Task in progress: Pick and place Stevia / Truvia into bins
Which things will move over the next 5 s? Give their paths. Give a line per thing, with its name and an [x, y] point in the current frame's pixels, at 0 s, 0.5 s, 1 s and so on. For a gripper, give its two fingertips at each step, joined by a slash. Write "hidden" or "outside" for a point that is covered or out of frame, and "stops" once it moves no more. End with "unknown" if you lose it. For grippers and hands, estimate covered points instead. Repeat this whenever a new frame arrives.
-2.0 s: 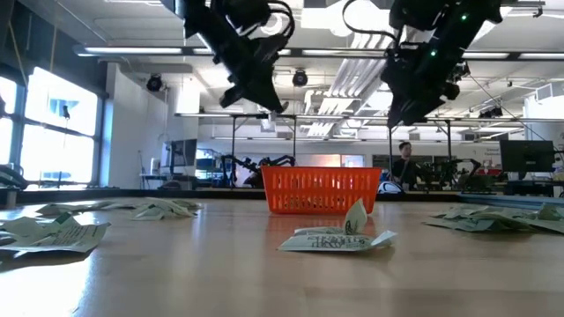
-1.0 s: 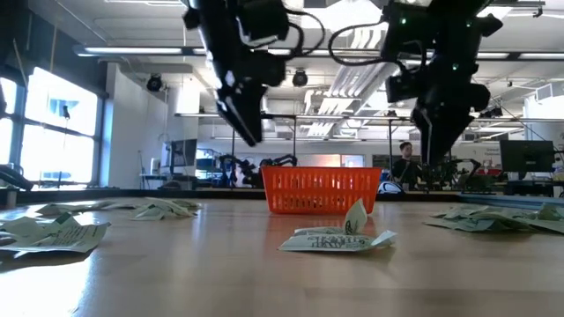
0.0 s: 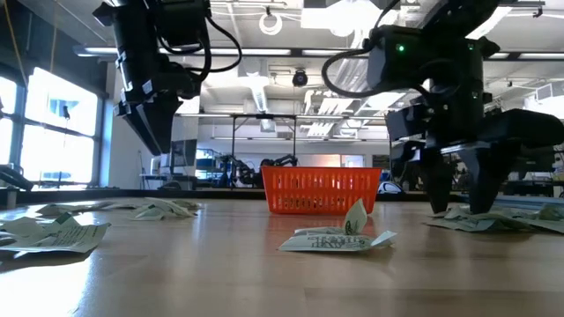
green sweetener packet: [460, 213] [449, 195] [379, 142] [370, 143] [388, 162] [422, 194] [419, 202] [419, 202] [419, 202] [423, 197] [363, 135]
flat green sweetener packet: [458, 215] [446, 199] [379, 145] [370, 146] [389, 166] [425, 200] [423, 209] stops
robot's right gripper: [474, 221]/[439, 217] [442, 193]/[435, 193] [355, 129]/[355, 130] [321, 139]/[321, 139] [413, 154]/[414, 154] [414, 177]/[422, 178] [429, 183]/[441, 183] [411, 183]/[432, 187] [417, 197]/[429, 198] [424, 197]/[424, 197] [359, 127]/[359, 127]

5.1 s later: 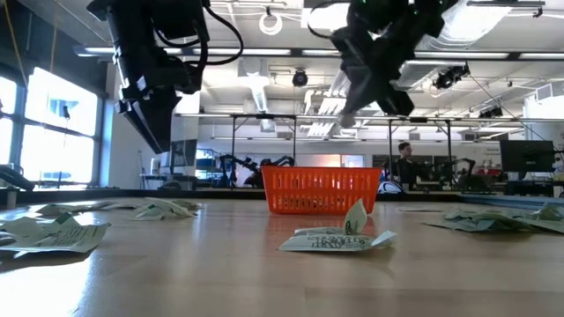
flat green sweetener packet: [421, 210] [421, 210] [421, 210] [421, 210] [420, 209] [411, 206] [384, 182] [322, 132] hidden hidden hidden
robot's left gripper: [162, 152]/[169, 150] [160, 152]/[165, 151] [157, 152]/[161, 151] [154, 152]/[160, 151] [154, 152]/[161, 150] [154, 152]/[161, 150] [154, 152]/[161, 150] [158, 153]/[163, 151] [166, 180]/[171, 179] [169, 200]/[173, 201] [171, 209]/[172, 209]
robot's right gripper: [343, 114]/[343, 114] [316, 142]/[323, 148] [407, 158]/[414, 160] [420, 189]/[416, 188] [432, 219]/[426, 216] [421, 216]/[422, 216] [374, 172]/[375, 173] [319, 143]/[322, 146] [319, 125]/[342, 142] [328, 128]/[353, 143] [336, 131]/[361, 145]

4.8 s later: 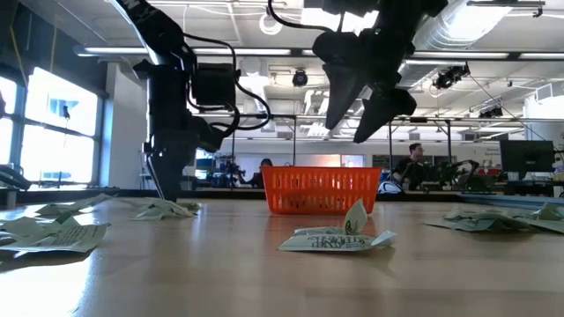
green sweetener packet: [182, 205] [199, 185] [217, 166] [208, 181] [200, 197] [198, 201] stops
flat green sweetener packet: [186, 207] [202, 188] [218, 170] [212, 191] [209, 205] stops
robot's left gripper: [166, 212]/[169, 212] [186, 197]/[186, 197] [214, 160]/[214, 160] [207, 161]/[207, 161] [205, 162]/[205, 162] [180, 179]/[184, 181] [191, 191]/[189, 194] [190, 198]/[188, 201] [179, 200]/[179, 201] [176, 198]/[173, 204] [189, 199]/[185, 203]
robot's right gripper: [330, 128]/[355, 143] [338, 133]/[363, 145] [339, 134]/[364, 145] [340, 136]/[363, 146] [341, 136]/[363, 146] [344, 138]/[365, 147] [343, 139]/[365, 149] stops

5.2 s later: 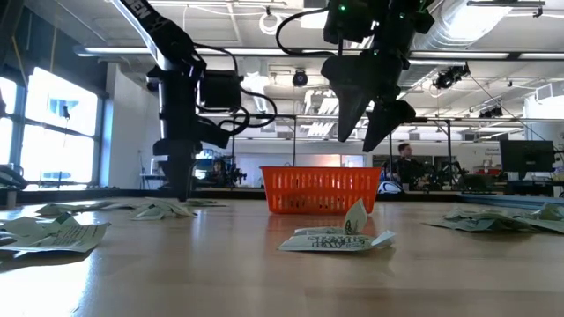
green sweetener packet: [201, 203] [204, 203] [206, 203] [207, 203] [208, 203] [208, 203] [203, 201] [236, 152] [296, 154] hidden hidden
robot's left gripper: [189, 199]/[186, 202] [191, 197]/[191, 199] [193, 199]/[191, 200] [203, 196]/[195, 200] [201, 196]/[192, 200] [203, 204]/[191, 209] [195, 206]/[194, 206] [227, 154]/[227, 154] [290, 156]/[290, 156] [247, 163]/[243, 163] [219, 174]/[216, 173]
robot's right gripper: [342, 141]/[364, 152] [342, 141]/[364, 152] [343, 140]/[364, 152] [337, 137]/[355, 150] [336, 136]/[350, 148] [339, 137]/[351, 149] [341, 138]/[351, 149] [352, 122]/[361, 128] [386, 108]/[398, 109] [385, 107]/[395, 108] [390, 140]/[397, 145]

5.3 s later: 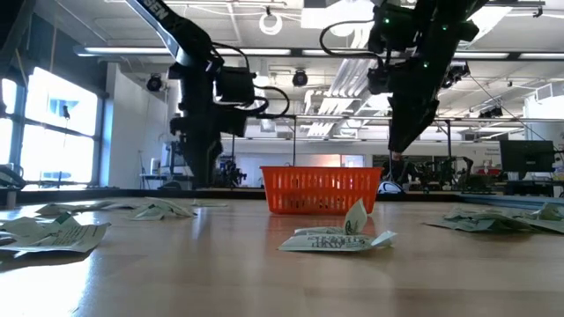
green sweetener packet: [493, 212] [493, 212] [493, 212] [493, 212] [493, 212] [493, 212] [493, 212] [461, 191] [420, 165] [379, 138] hidden
robot's left gripper: [210, 189]/[205, 187] [213, 209]/[210, 209] [214, 209]/[214, 209] [289, 121]/[289, 120] [308, 170]/[310, 166] [270, 156]/[271, 152] [208, 161]/[210, 157] [193, 164]/[197, 160] [195, 163]/[200, 159] [199, 162]/[204, 157] [156, 170]/[158, 169]
robot's right gripper: [390, 149]/[395, 153] [370, 141]/[378, 148] [372, 144]/[379, 148] [376, 146]/[381, 149] [401, 139]/[403, 142] [486, 168]/[470, 167] [496, 193]/[473, 189] [496, 217]/[475, 210] [486, 219]/[473, 215] [426, 166]/[425, 166] [324, 160]/[326, 165]

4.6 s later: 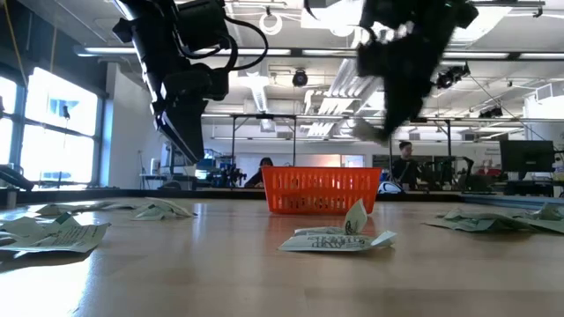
green sweetener packet: [122, 206] [122, 206] [122, 206] [134, 208] [172, 191] [242, 144] [302, 131] [316, 155] [324, 169] stops
green sweetener packet: [464, 215] [464, 215] [464, 215] [464, 215] [464, 215] [464, 215] [464, 215] [464, 215] [464, 215] [445, 198] hidden
robot's left gripper: [199, 162]/[203, 157] [140, 170]/[142, 171] [135, 202]/[120, 204] [150, 207]/[139, 211] [168, 197]/[166, 198] [257, 116]/[257, 116] [304, 135]/[304, 133] [289, 135]/[294, 124] [216, 117]/[218, 114] [166, 128]/[167, 127] [85, 167]/[90, 165]
robot's right gripper: [381, 141]/[381, 141] [321, 156]/[326, 163] [349, 124]/[358, 128] [364, 116]/[371, 113] [367, 116]/[371, 112] [390, 94]/[397, 89] [452, 147]/[459, 152] [465, 179]/[460, 178] [465, 223]/[459, 213] [448, 219]/[448, 218] [334, 133]/[336, 136]

